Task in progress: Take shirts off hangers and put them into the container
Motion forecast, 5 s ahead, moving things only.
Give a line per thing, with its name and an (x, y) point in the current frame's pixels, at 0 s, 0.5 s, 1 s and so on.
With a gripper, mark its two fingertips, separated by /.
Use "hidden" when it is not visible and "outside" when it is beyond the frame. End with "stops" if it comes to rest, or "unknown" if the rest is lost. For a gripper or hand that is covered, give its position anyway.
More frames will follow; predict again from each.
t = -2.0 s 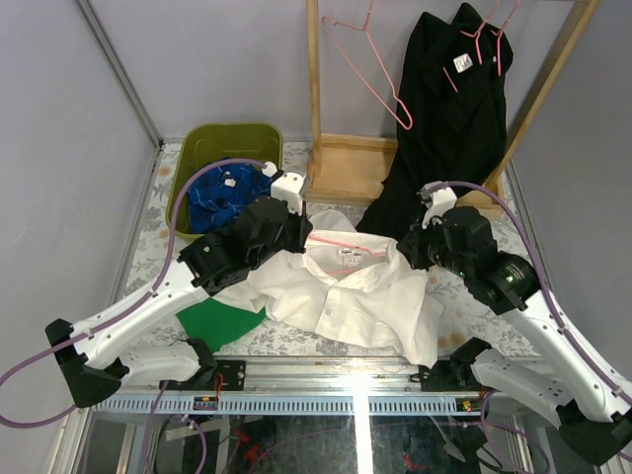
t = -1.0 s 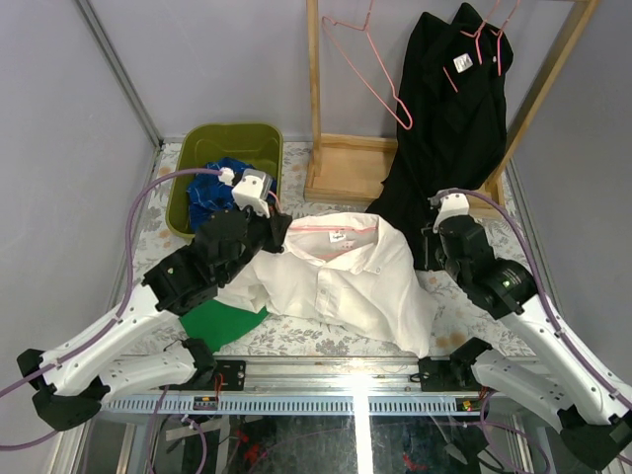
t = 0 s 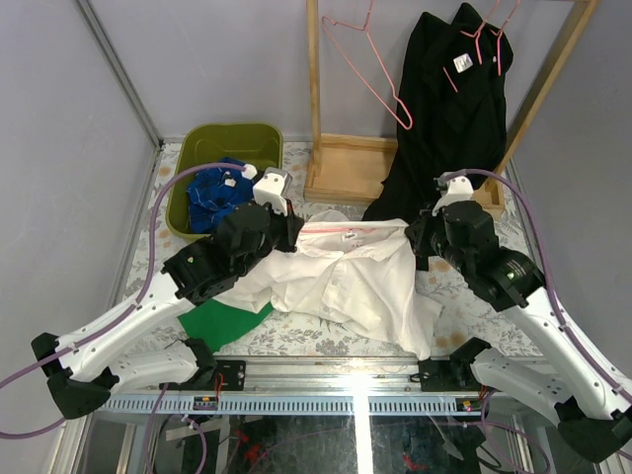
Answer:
pink wire hanger: (313, 229) (319, 234) (318, 235) (318, 234) (318, 236) (318, 240) (318, 244) (319, 249) (319, 254) (321, 259) (325, 267)
robot's left gripper: (300, 219)/(301, 219) (310, 226)/(311, 226) (312, 230)/(313, 230) (310, 227)/(311, 228) (308, 226)/(309, 226) (303, 223)/(304, 224) (302, 225)/(303, 225) (302, 225)/(303, 225) (301, 223)/(302, 223) (304, 225)/(305, 226) (312, 230)/(313, 231)
robot's right gripper: (408, 229)/(409, 229) (412, 233)/(415, 233) (400, 238)/(417, 236) (402, 237)/(407, 236) (407, 239)/(411, 239) (402, 243)/(423, 240) (400, 258)/(426, 246) (403, 267)/(428, 249) (400, 276)/(423, 253) (390, 293)/(407, 264) (375, 280)/(393, 257)

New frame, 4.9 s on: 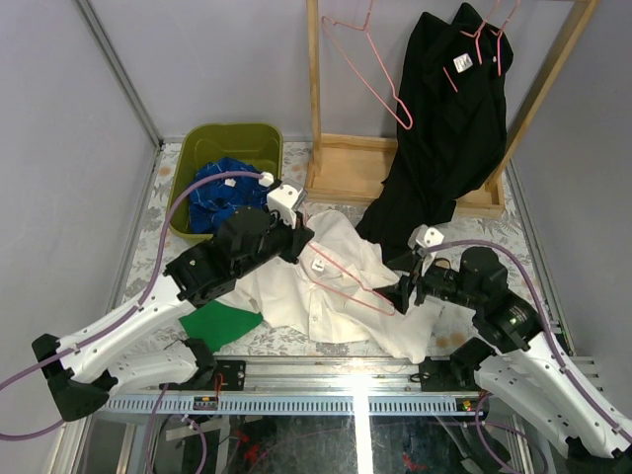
pink wire hanger: (325, 268) (326, 266) (325, 263) (324, 261) (325, 259) (328, 259) (343, 245) (374, 232) (406, 227) (416, 202) (428, 152)
robot's left gripper: (312, 230)/(313, 231) (311, 231)/(312, 231) (309, 228)/(310, 228) (308, 227)/(308, 227) (281, 231)/(307, 242) (274, 246)/(290, 248) (268, 249)/(268, 249) (284, 256)/(284, 256) (333, 294)/(333, 294) (315, 273)/(341, 287) (284, 252)/(320, 261)
robot's right gripper: (373, 289)/(387, 263) (379, 267)/(397, 242) (364, 292)/(374, 273) (378, 283)/(378, 283) (382, 281)/(382, 281) (384, 282)/(384, 282) (405, 280)/(405, 280) (448, 274)/(448, 274) (445, 265)/(445, 265) (449, 246)/(449, 246) (449, 212)/(449, 212)

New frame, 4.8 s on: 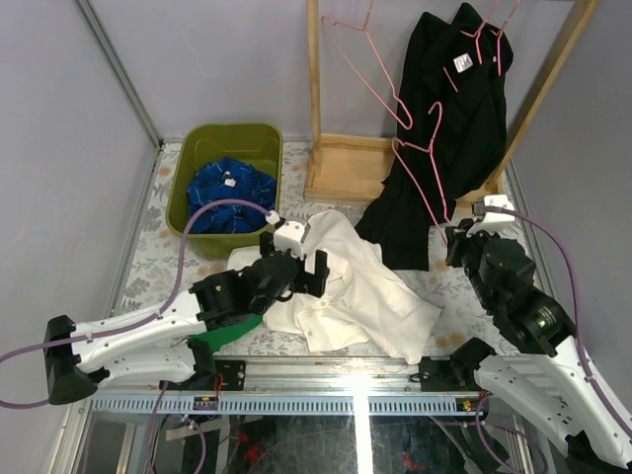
white shirt: (339, 289) (339, 289) (339, 289) (339, 289) (339, 289) (339, 289) (339, 289) (339, 289) (339, 290) (340, 291) (353, 279)
pink wire hanger: (424, 171) (436, 115) (430, 74) (393, 66) (385, 64) stops
robot's left gripper: (292, 256)/(328, 268) (277, 250)/(313, 256) (272, 248)/(309, 253) (248, 242)/(286, 242) (245, 242)/(283, 242) (257, 245)/(295, 248) (283, 255)/(319, 262) (312, 275)/(345, 287) (319, 296)/(349, 308) (344, 302)/(345, 303) (378, 287)/(379, 288)
robot's right gripper: (449, 226)/(449, 226) (443, 184)/(443, 184) (449, 130)/(449, 130) (426, 106)/(426, 106) (412, 106)/(412, 106) (410, 126)/(438, 122) (431, 199)/(460, 205) (393, 259)/(416, 251) (393, 260)/(417, 251) (399, 256)/(425, 248) (426, 242)/(458, 242)

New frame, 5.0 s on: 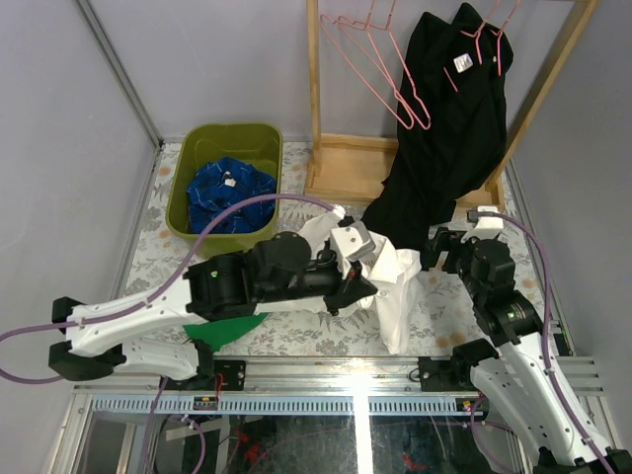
white shirt: (354, 278) (352, 281) (349, 291) (344, 308) (343, 308) (350, 304) (340, 294) (323, 268) (284, 227) (242, 200) (243, 209)
robot's left gripper: (378, 286)/(378, 288) (385, 270)/(386, 272) (323, 256)/(324, 257) (338, 300)/(348, 307) (333, 304)/(358, 325) (351, 303)/(361, 312) (337, 298)/(338, 299) (317, 253)/(319, 254) (266, 194)/(268, 194) (213, 134)/(215, 134) (229, 166)/(230, 166)
robot's right gripper: (428, 241)/(460, 242) (436, 238)/(468, 242) (434, 240)/(467, 244) (432, 242)/(465, 245) (428, 244)/(461, 246) (428, 244)/(460, 246) (431, 242)/(464, 245) (438, 244)/(471, 248) stops

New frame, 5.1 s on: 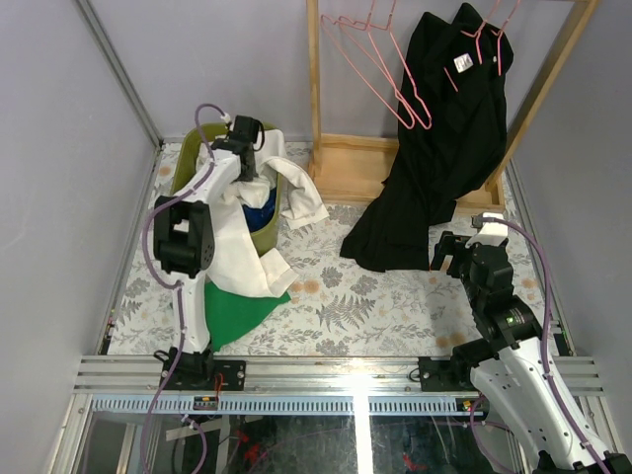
white shirt: (246, 212) (243, 212) (242, 211) (241, 210) (241, 210) (241, 210) (237, 206) (233, 208) (235, 210) (234, 207) (232, 204)
robot's left gripper: (235, 178)/(236, 178) (221, 172)/(245, 169) (240, 159)/(273, 154) (298, 196)/(331, 195) (286, 195)/(317, 189) (300, 192)/(303, 191) (265, 129)/(265, 129) (235, 162)/(238, 161) (256, 200)/(275, 196) (239, 176)/(268, 169) (271, 248)/(301, 245)

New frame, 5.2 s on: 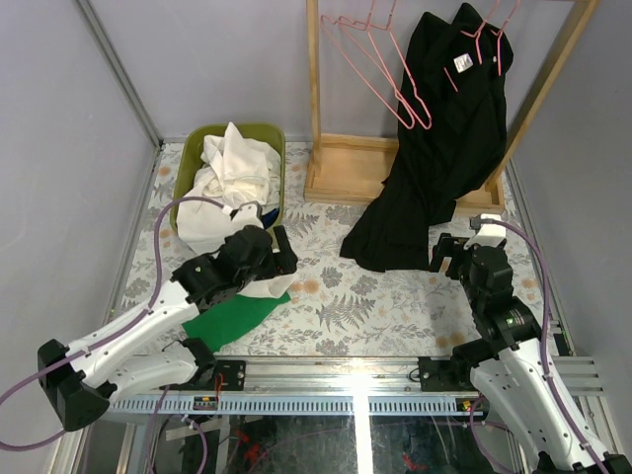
white shirt: (232, 203) (231, 202) (230, 200) (229, 195) (231, 187) (238, 173) (232, 181) (234, 185) stops
robot's left gripper: (265, 262)/(296, 257) (250, 285)/(277, 270) (244, 298)/(270, 281) (256, 276)/(256, 276) (240, 206)/(240, 205) (242, 164)/(243, 164) (247, 210)/(260, 206) (235, 169)/(261, 160) (239, 216)/(258, 210) (218, 159)/(251, 147) (232, 206)/(260, 195)

